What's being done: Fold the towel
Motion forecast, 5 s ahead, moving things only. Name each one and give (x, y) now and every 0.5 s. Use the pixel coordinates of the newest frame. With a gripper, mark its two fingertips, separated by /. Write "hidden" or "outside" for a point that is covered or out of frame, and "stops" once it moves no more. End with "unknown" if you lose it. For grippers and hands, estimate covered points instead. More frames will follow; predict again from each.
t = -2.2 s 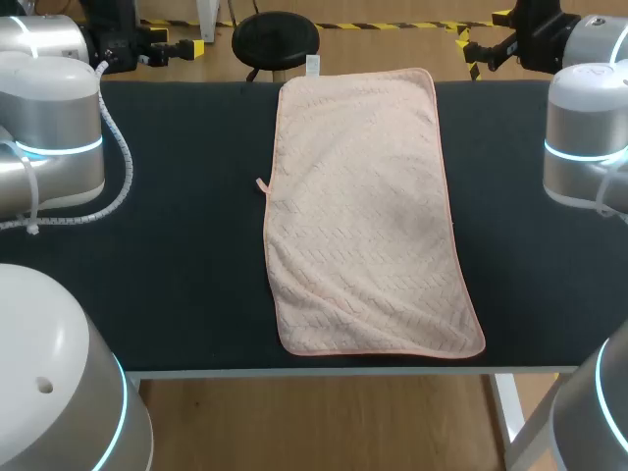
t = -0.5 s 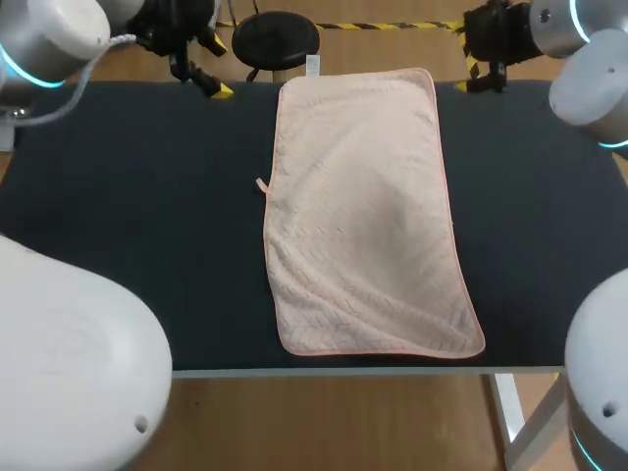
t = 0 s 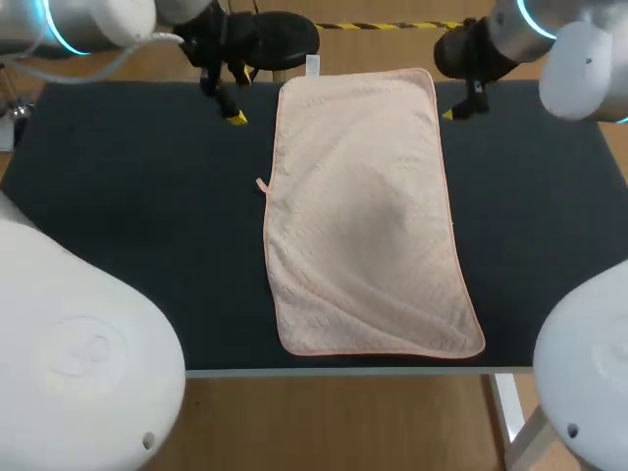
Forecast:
pink towel: (363, 211) (363, 211) (363, 211) (363, 211) (363, 211) (363, 211) (363, 211) (364, 207) (362, 185) (358, 143) (348, 79)
robot's left gripper: (248, 86)/(244, 120) (267, 113)/(265, 146) (282, 132)/(279, 162) (288, 146)/(286, 175) (292, 155)/(288, 184) (294, 159)/(290, 187) (294, 169)/(292, 180) (294, 172)/(294, 173) (293, 131)/(293, 132) (273, 47)/(273, 48) outside
robot's right gripper: (445, 115)/(440, 71) (434, 146)/(429, 107) (430, 169)/(426, 133) (428, 180)/(423, 145) (432, 186)/(428, 152) (433, 193)/(429, 162) (432, 190)/(429, 165) (432, 176)/(432, 174) (436, 133)/(436, 133) (442, 45)/(442, 44) outside

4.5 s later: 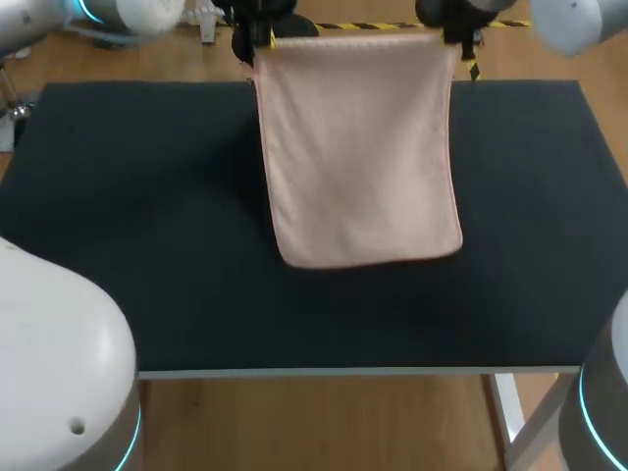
pink towel: (358, 143) (348, 79) (345, 62) (354, 113) (360, 158) (358, 181) (357, 184) stops
robot's left gripper: (273, 47)/(273, 48) outside outside (279, 55)/(279, 55) (272, 110)/(272, 110) (280, 138)/(280, 138) (280, 143)/(280, 144) (282, 118)/(280, 136) (256, 102)/(254, 131) (249, 109)/(244, 137) (250, 107)/(245, 135)
robot's right gripper: (442, 45)/(442, 44) outside outside (455, 53)/(455, 52) (464, 115)/(464, 114) (450, 136)/(450, 135) (438, 141)/(438, 140) (440, 135)/(436, 108) (449, 134)/(442, 92) (455, 136)/(436, 97) (453, 135)/(435, 96)

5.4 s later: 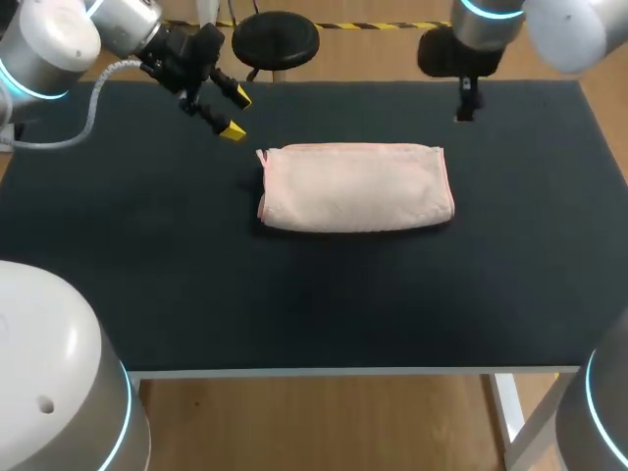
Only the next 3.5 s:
robot's right gripper: (459, 122)/(456, 81) (472, 122)/(486, 90) (467, 110)/(493, 96) (445, 147)/(472, 153) (434, 173)/(457, 190) (423, 179)/(445, 196) (411, 176)/(433, 195) (404, 180)/(414, 188)

